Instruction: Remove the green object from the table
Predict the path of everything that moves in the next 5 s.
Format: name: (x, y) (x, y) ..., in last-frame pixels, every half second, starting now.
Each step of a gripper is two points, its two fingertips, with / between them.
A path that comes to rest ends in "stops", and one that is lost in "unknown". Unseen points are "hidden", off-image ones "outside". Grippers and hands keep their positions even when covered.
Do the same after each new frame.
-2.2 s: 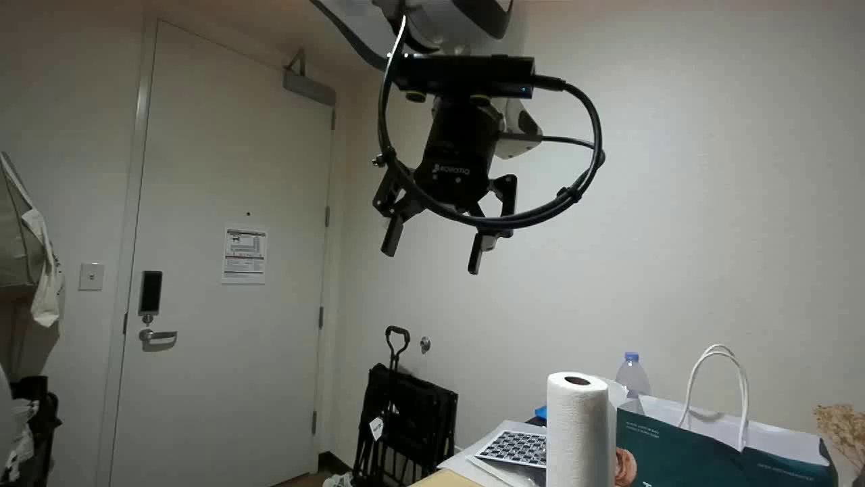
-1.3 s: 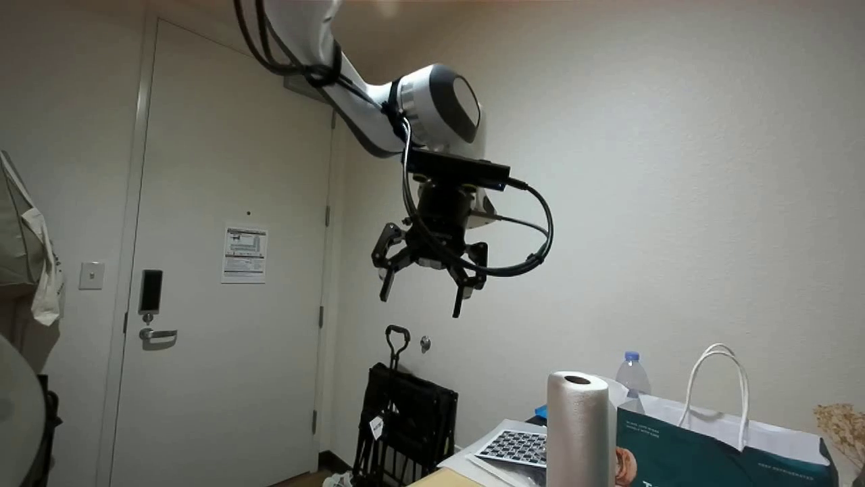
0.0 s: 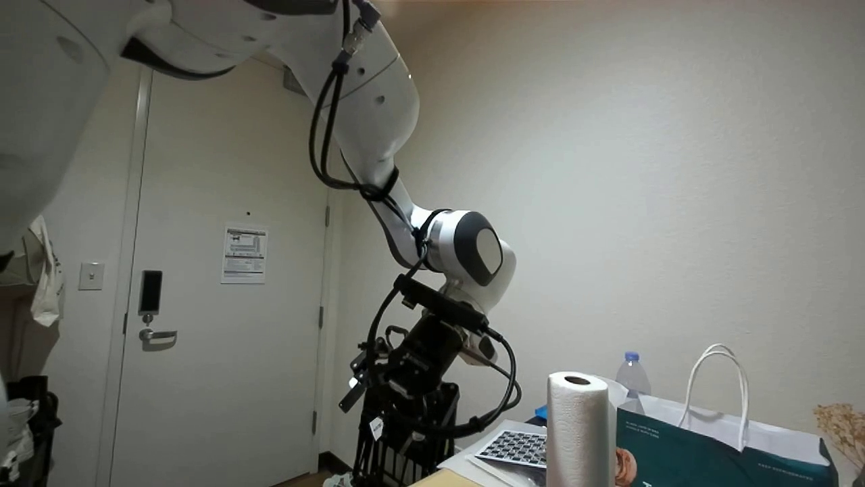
gripper: (396, 451)/(345, 412) (375, 459)/(333, 418) outside/(322, 476) outside/(347, 484) outside outside outside outside outside outside outside

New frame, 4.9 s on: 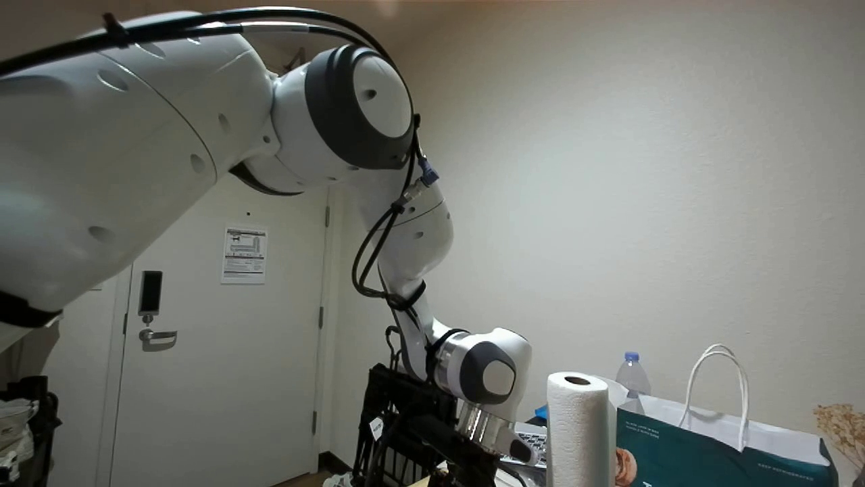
small green object: hidden hidden hidden hidden hidden (361, 449) (364, 444) (369, 440) (374, 436) (376, 437) (377, 442)
gripper: outside outside outside outside (371, 458)/(368, 458) (365, 450)/(362, 451) (369, 444)/(366, 445) (375, 440)/(372, 441) (387, 433)/(371, 439) (396, 421)/(368, 436) (403, 427)/(376, 448)

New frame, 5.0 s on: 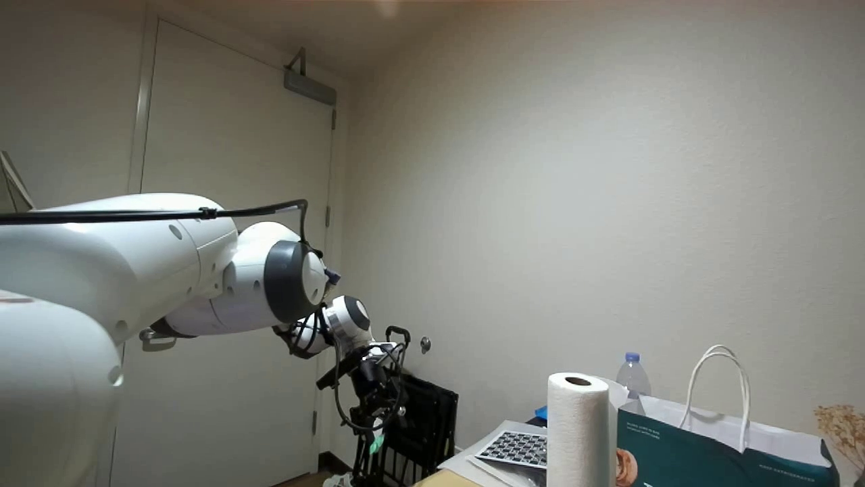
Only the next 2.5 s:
gripper: (403, 427)/(376, 448) (398, 424)/(372, 441) (395, 414)/(370, 428) (403, 419)/(384, 434) (397, 423)/(382, 437) (386, 425)/(368, 436)

